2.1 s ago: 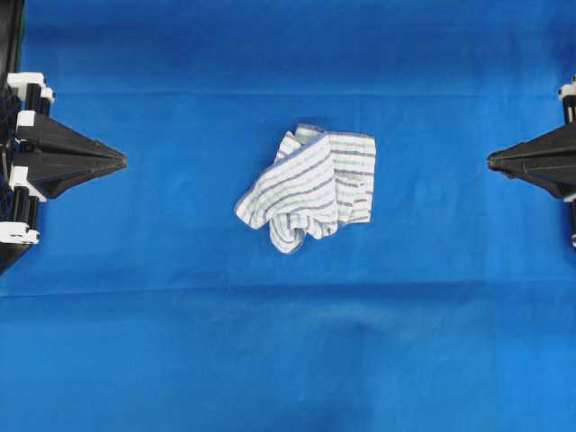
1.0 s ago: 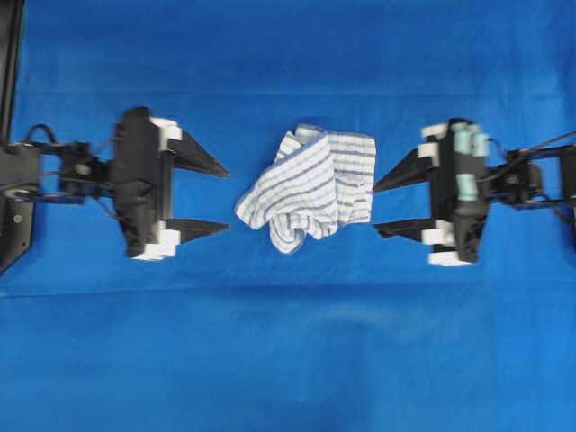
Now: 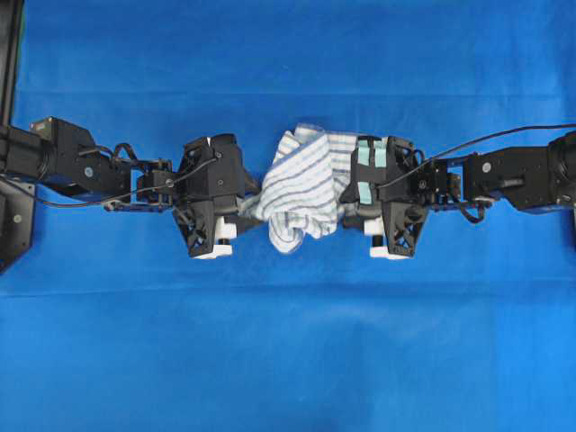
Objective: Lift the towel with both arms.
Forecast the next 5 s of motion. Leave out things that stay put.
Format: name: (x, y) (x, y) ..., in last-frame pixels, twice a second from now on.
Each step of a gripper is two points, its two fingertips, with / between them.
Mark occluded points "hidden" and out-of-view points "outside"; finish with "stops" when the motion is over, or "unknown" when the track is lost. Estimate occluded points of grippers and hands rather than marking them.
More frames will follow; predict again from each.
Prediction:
white towel with blue stripes: (311, 187) (308, 184) (297, 178) (284, 156) (291, 166) (297, 181) (303, 199) (298, 203) stops
robot's left gripper: (263, 190)/(264, 225) (264, 202)/(264, 207) (249, 174)/(249, 180) (214, 146)/(214, 153) (203, 135)/(203, 143) (199, 116)/(198, 153) (201, 99)/(198, 185) (249, 160)/(248, 230) (269, 203)/(268, 263) (265, 221)/(262, 278) (262, 245)/(262, 252)
robot's right gripper: (342, 230)/(344, 188) (341, 211)/(342, 192) (338, 181)/(339, 158) (353, 136)/(355, 107) (359, 129)/(360, 99) (359, 144)/(361, 87) (359, 160)/(362, 76) (345, 227)/(345, 160) (332, 262)/(330, 205) (331, 274)/(328, 221) (327, 251)/(326, 234)

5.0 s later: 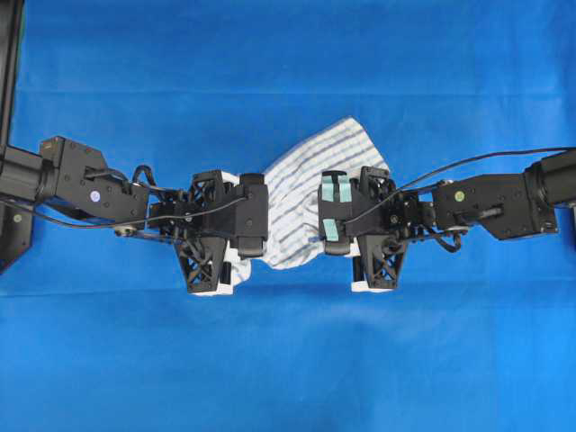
white towel with blue stripes: (298, 201) (298, 198) (280, 172) (273, 125) (271, 119) (277, 190) stops
robot's left gripper: (262, 244)/(262, 252) (261, 238)/(261, 245) (245, 187)/(245, 195) (201, 131)/(200, 142) (197, 117)/(197, 129) (182, 65)/(179, 160) (223, 137)/(218, 218) (223, 191)/(219, 255) (225, 219)/(219, 275) (229, 217)/(226, 268) (227, 235)/(227, 240)
robot's right gripper: (327, 251)/(326, 234) (324, 244)/(323, 226) (328, 191)/(329, 168) (361, 114)/(362, 84) (361, 111)/(362, 79) (358, 134)/(365, 38) (348, 189)/(354, 110) (329, 257)/(330, 197) (321, 273)/(321, 219) (307, 273)/(308, 220) (313, 244)/(314, 227)

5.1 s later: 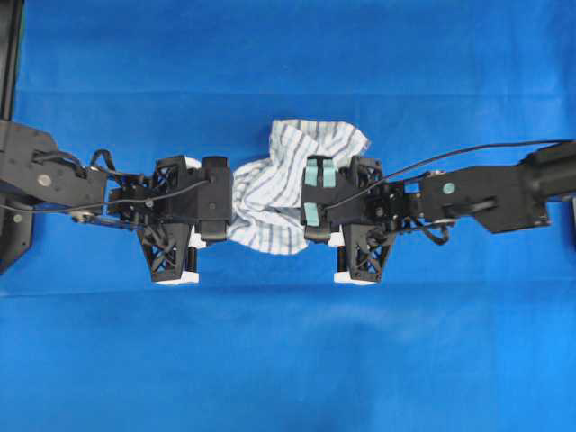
white towel with blue stripes: (279, 192) (268, 185) (261, 158) (263, 127) (264, 136) (256, 178) (255, 185) stops
robot's left gripper: (230, 233)/(230, 238) (221, 199)/(221, 206) (192, 126)/(192, 134) (182, 93)/(182, 102) (177, 65)/(177, 116) (178, 60)/(178, 151) (210, 158)/(208, 227) (195, 174)/(196, 231) (205, 178)/(204, 232) (203, 190)/(202, 219) (199, 199)/(199, 204)
robot's right gripper: (313, 241)/(314, 223) (319, 202)/(321, 181) (353, 125)/(357, 96) (368, 98)/(373, 67) (367, 107)/(374, 59) (362, 136)/(378, 42) (330, 214)/(341, 145) (297, 250)/(305, 193) (289, 259)/(296, 206) (285, 253)/(292, 209) (290, 237)/(293, 218)

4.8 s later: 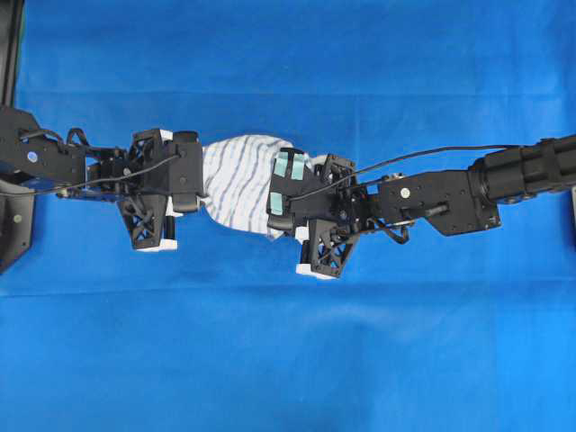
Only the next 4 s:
white towel with blue stripes: (252, 184) (253, 183) (269, 181) (291, 116) (292, 112) (312, 161) (326, 191) stops
robot's left gripper: (201, 201)/(201, 206) (204, 186)/(204, 192) (194, 139)/(194, 146) (192, 78)/(192, 87) (192, 59)/(192, 68) (193, 34)/(194, 92) (202, 35)/(204, 128) (257, 130)/(257, 201) unknown
robot's right gripper: (287, 238)/(290, 219) (295, 221)/(299, 200) (327, 155)/(334, 128) (369, 78)/(378, 44) (377, 63)/(385, 27) (374, 73)/(387, 17) (365, 107)/(388, 16) (350, 190)/(366, 121) unknown

